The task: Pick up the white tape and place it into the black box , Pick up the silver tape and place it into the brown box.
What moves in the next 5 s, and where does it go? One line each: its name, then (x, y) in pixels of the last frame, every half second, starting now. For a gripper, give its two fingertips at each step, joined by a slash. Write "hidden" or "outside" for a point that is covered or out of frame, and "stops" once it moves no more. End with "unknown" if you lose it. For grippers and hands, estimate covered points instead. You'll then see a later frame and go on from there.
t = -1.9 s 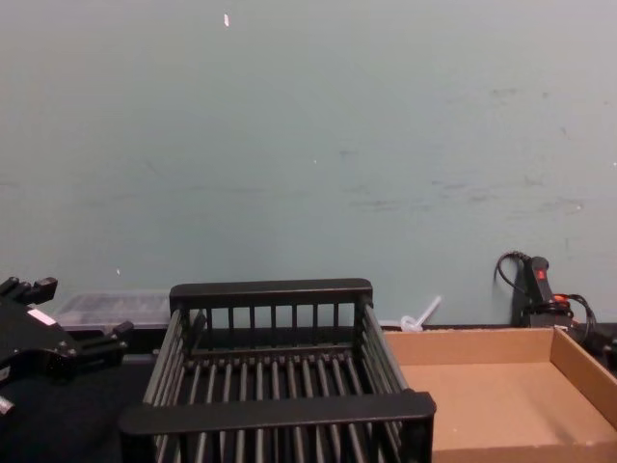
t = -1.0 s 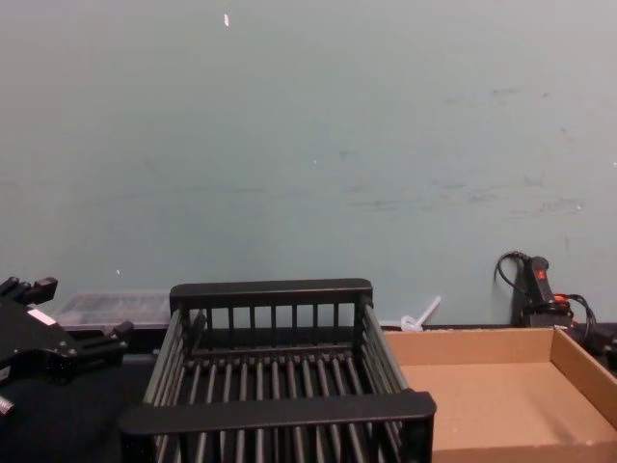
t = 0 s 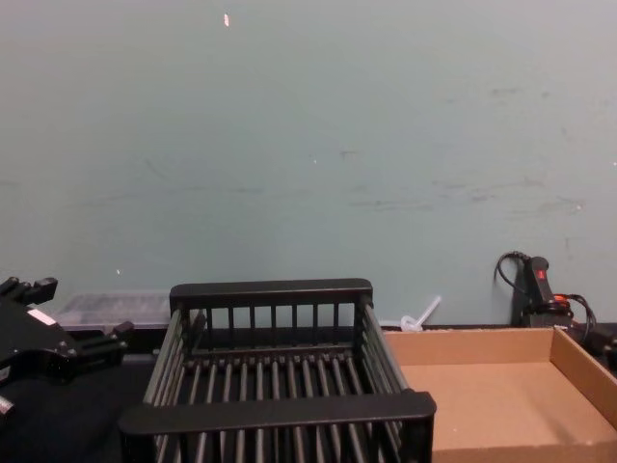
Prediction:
right gripper: outside outside (579, 342)/(615, 313) (577, 364)/(615, 333) outside outside outside outside outside outside outside

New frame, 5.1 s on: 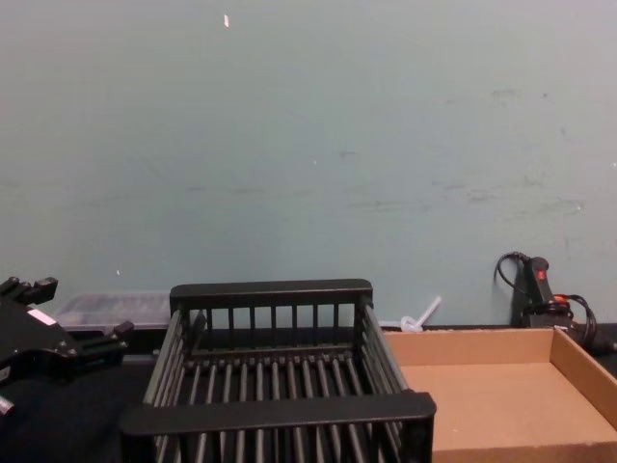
silver tape roll: hidden hidden hidden (550, 401) (529, 343) (498, 334) (496, 355) (493, 376) (490, 396) stops
right gripper: outside outside outside (559, 369)/(572, 360) (538, 316)/(550, 309) (506, 310)/(517, 302) (497, 321)/(522, 308) (489, 333)/(528, 315) (480, 344)/(533, 321) stops

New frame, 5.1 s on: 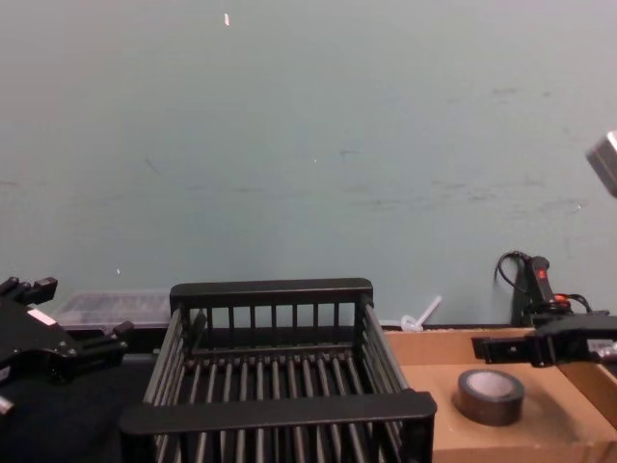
right gripper: (476, 348)/(535, 321) (500, 352)/(559, 319) (514, 415)/(562, 362) (521, 443)/(564, 422) outside outside outside outside outside outside outside

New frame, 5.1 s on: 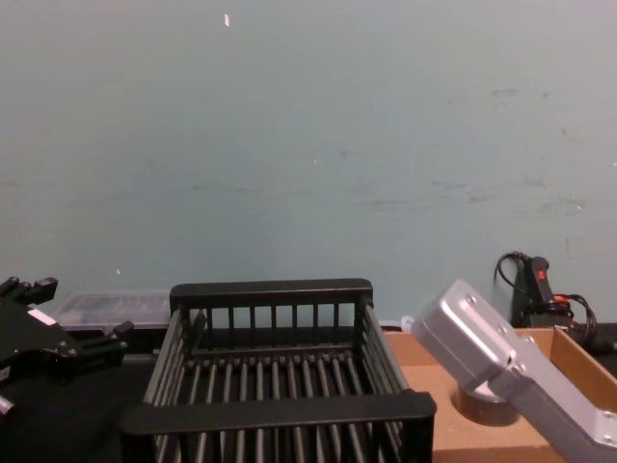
white tape roll: hidden hidden hidden hidden hidden (337, 434) (341, 361) (323, 316) (311, 322) (300, 340) (309, 384)
right gripper: outside outside outside outside outside (352, 411)/(362, 398) (356, 326)/(365, 316) (342, 289)/(352, 281) (331, 298)/(340, 290) (321, 317)/(330, 310) (311, 321)/(339, 306)

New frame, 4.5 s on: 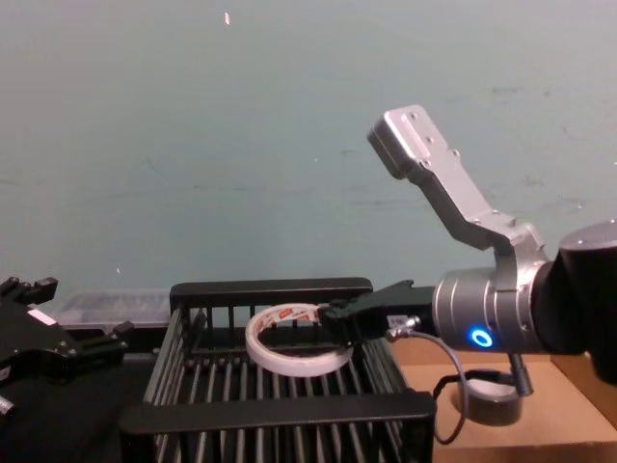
white tape roll: (300, 340) (309, 384) (314, 410) stops
right gripper: (321, 317)/(330, 310) (311, 321)/(339, 306) (309, 322)/(351, 301) (318, 320)/(367, 293) (327, 318)/(383, 286) (363, 313)/(425, 279) (439, 303)/(508, 272) (504, 301)/(578, 269) (517, 325)/(590, 279) (512, 323)/(585, 286) (512, 323)/(585, 286)

